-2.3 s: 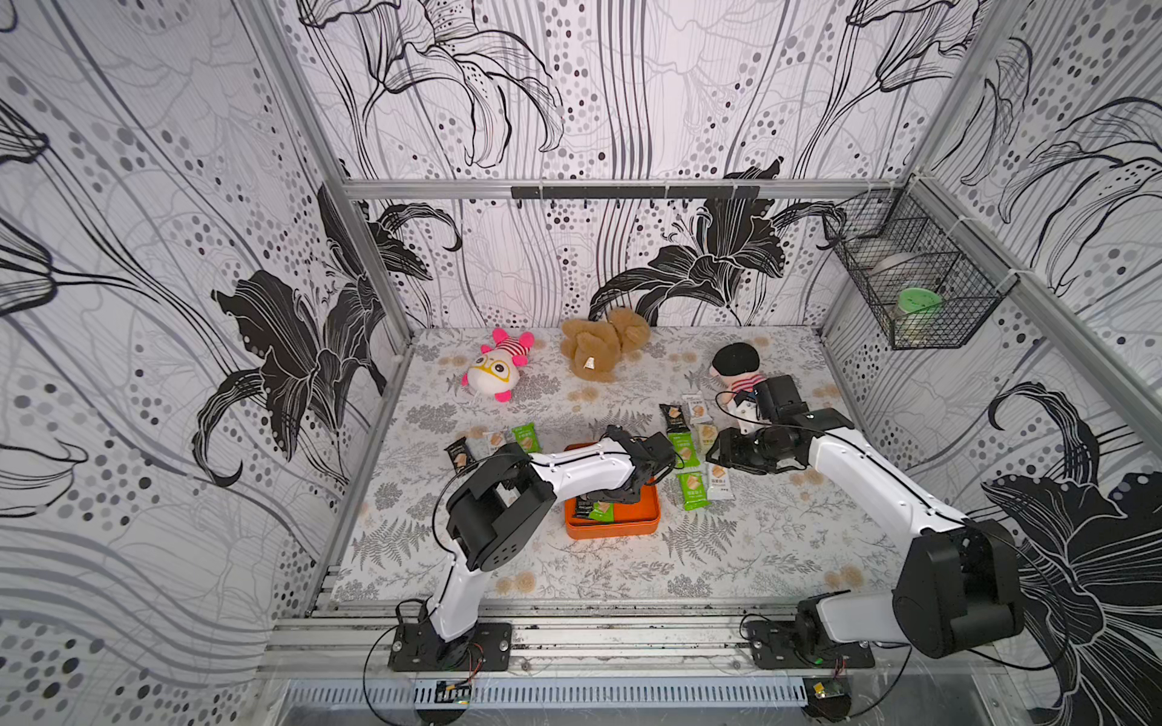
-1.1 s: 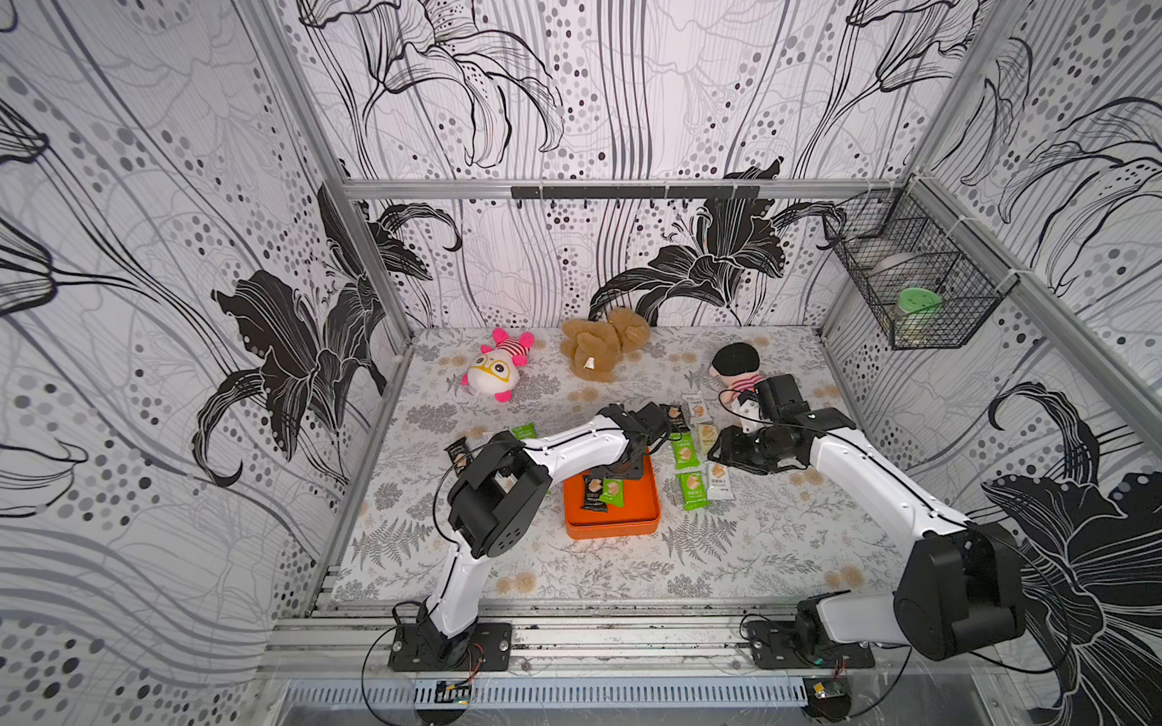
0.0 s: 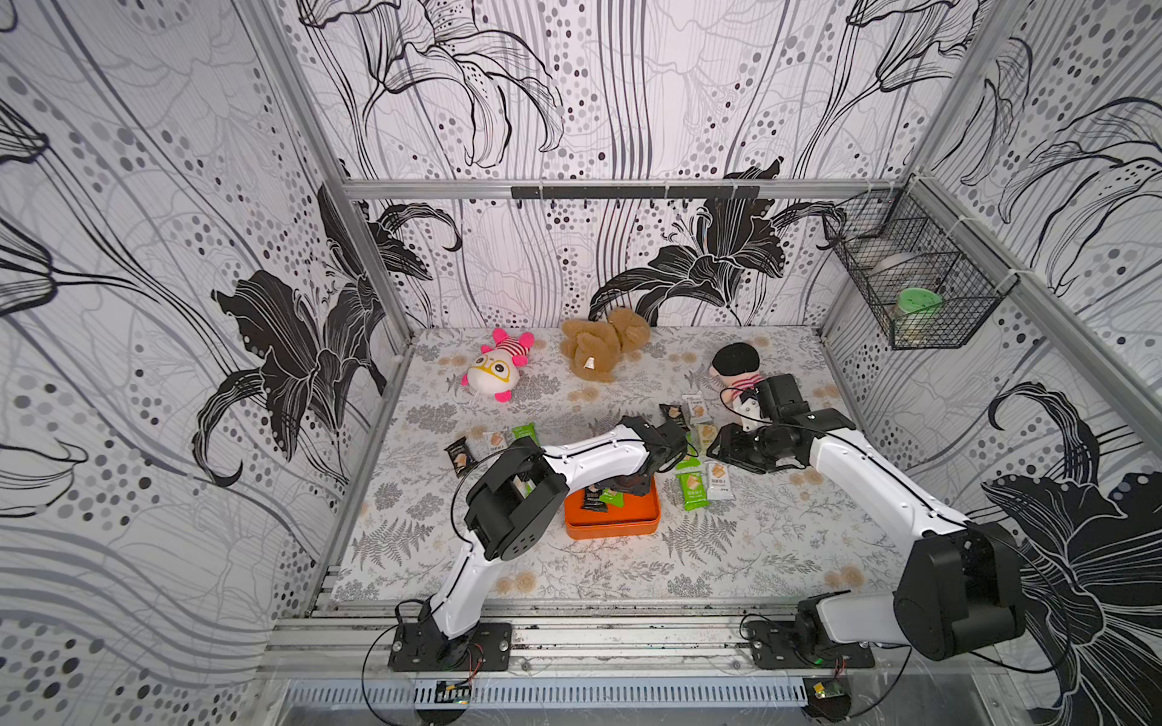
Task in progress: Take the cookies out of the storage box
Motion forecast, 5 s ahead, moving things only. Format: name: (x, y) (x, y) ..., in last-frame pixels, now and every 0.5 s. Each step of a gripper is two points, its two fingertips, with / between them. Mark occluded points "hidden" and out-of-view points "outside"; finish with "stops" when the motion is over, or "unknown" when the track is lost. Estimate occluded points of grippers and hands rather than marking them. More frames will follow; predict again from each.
green cookie packet: (612, 494) (612, 494) (608, 495) (610, 483) (553, 488) (519, 494) (516, 495) (510, 489) hidden hidden hidden
robot's left gripper: (597, 477)/(622, 482) (596, 479)/(620, 483) (596, 479)/(616, 484) (598, 464)/(620, 466) (536, 464)/(559, 459) (496, 485)/(517, 478) (497, 487)/(519, 480) (493, 468)/(525, 457) (554, 451)/(591, 443) (579, 476)/(616, 479) (572, 487)/(606, 491)
robot's right gripper: (708, 451)/(727, 457) (709, 451)/(728, 457) (710, 449)/(729, 456) (710, 449)/(729, 456) (699, 442)/(717, 449) (696, 435)/(713, 443) (697, 431)/(715, 439) (697, 433)/(715, 440) (696, 430)/(713, 437) (700, 434)/(718, 442) (703, 438)/(722, 445)

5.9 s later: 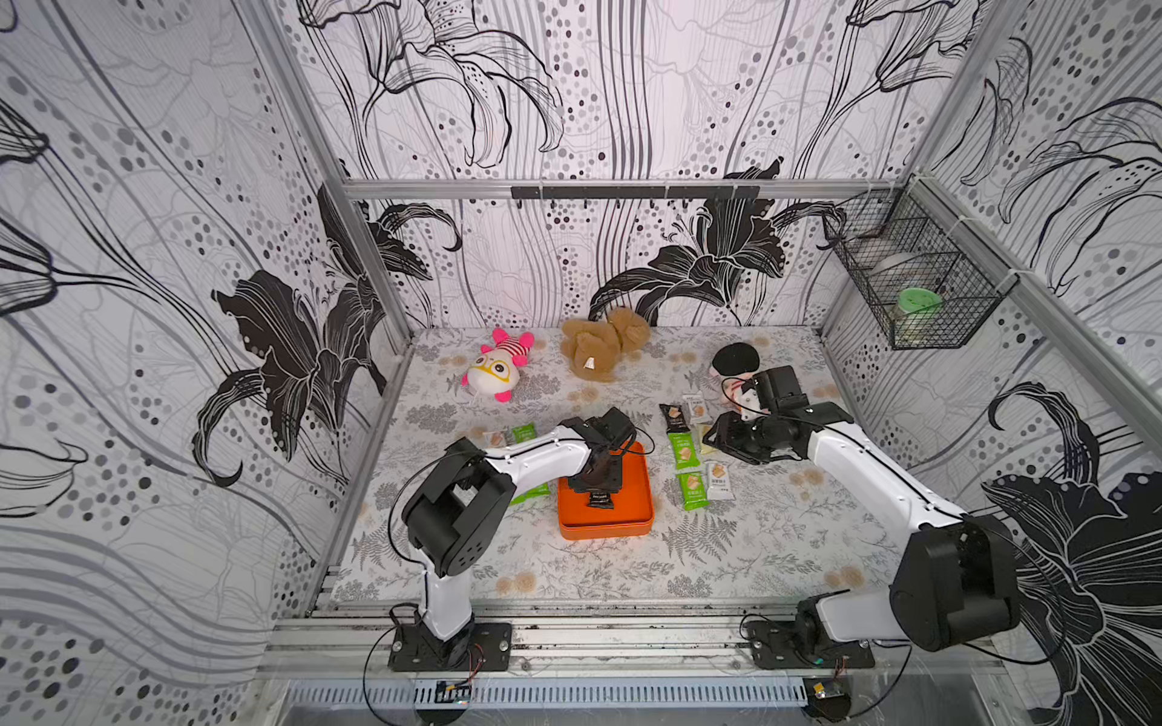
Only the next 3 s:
black cookie packet: (599, 495) (560, 481) (517, 491) (480, 511) stops
robot's left gripper: (590, 484)/(609, 484) (567, 453)/(586, 449) (484, 495)/(502, 485) (464, 505)/(482, 495) (457, 506)/(486, 491) (462, 443)/(495, 428) (460, 434)/(503, 426)
robot's right gripper: (704, 438)/(723, 446) (698, 433)/(716, 441) (695, 431)/(712, 439) (695, 431)/(712, 439) (697, 431)/(715, 438) (731, 436)/(754, 437) (764, 435)/(791, 439)

